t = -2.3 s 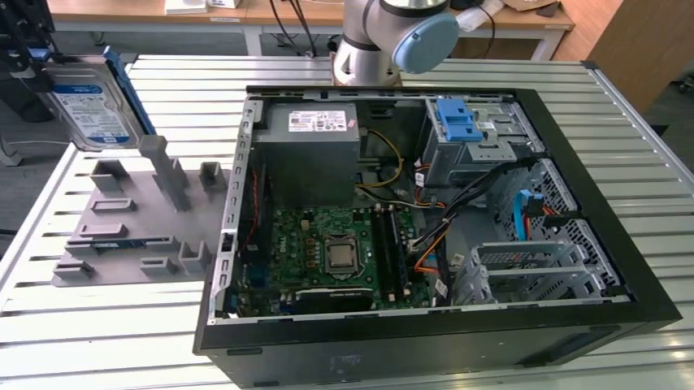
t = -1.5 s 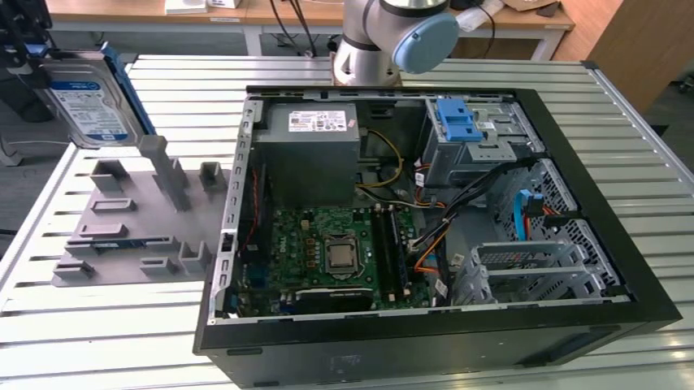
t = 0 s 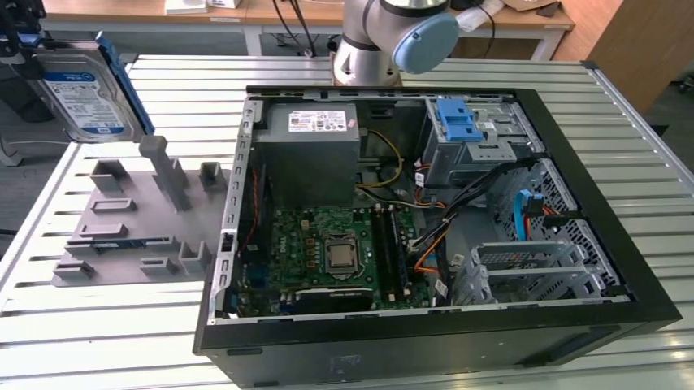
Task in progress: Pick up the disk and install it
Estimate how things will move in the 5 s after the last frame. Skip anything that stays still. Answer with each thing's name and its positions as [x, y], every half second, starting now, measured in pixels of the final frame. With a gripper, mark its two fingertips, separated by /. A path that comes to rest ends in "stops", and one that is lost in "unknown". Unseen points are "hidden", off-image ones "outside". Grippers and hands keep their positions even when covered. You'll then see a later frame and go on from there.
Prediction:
hard disk in blue caddy: [88, 91] [87, 89] [86, 86] [84, 84] [83, 82] [82, 79] [81, 78] stops
black robot gripper: [38, 75]/[42, 67] [36, 72]/[41, 65] [35, 70]/[39, 62] [33, 67]/[38, 60] [32, 65]/[36, 57] [30, 62]/[34, 55] [29, 61]/[33, 53] stops

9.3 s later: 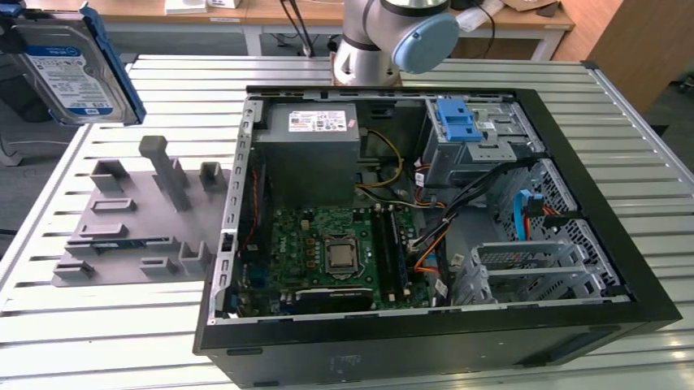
hard disk in blue caddy: [74, 67] [73, 66] [72, 65] [72, 63] [71, 62] [70, 61] [69, 60] [67, 57] stops
black robot gripper: [20, 49]/[24, 41] [19, 47]/[23, 40] [18, 46]/[22, 39] [17, 45]/[21, 37] [16, 43]/[20, 36] [15, 42]/[19, 34] [14, 40]/[18, 32] [12, 38]/[16, 30] stops

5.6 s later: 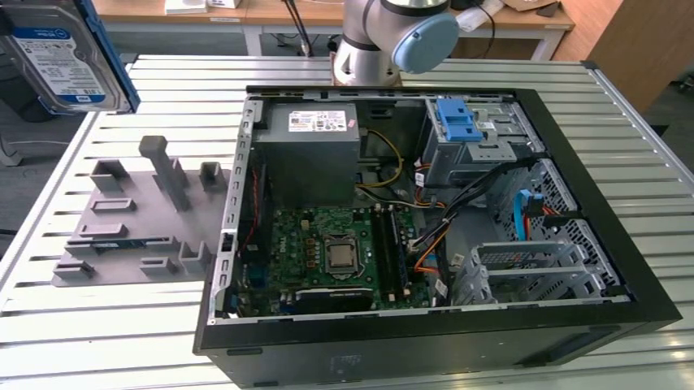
hard disk in blue caddy: [63, 51] [61, 48] [59, 44] [57, 41] [55, 38] [53, 36] [52, 34] [50, 31] [48, 27] [46, 23] [43, 18]

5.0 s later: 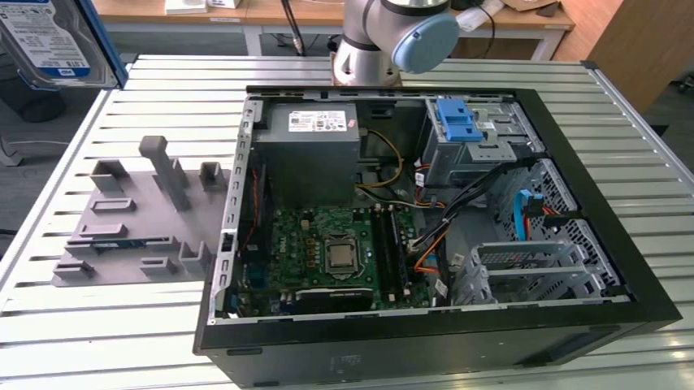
hard disk in blue caddy: [43, 18] [47, 18] [51, 18] [58, 18] [69, 18] [81, 18] [96, 18] [111, 18] [123, 18] [133, 18] [136, 18]

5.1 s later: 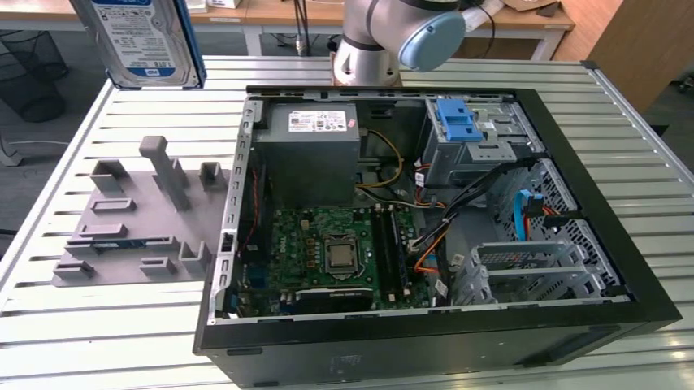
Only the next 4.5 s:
hard disk in blue caddy: [137, 18] [137, 18] [139, 18] [143, 18] [146, 18] [154, 18] [159, 18] stops

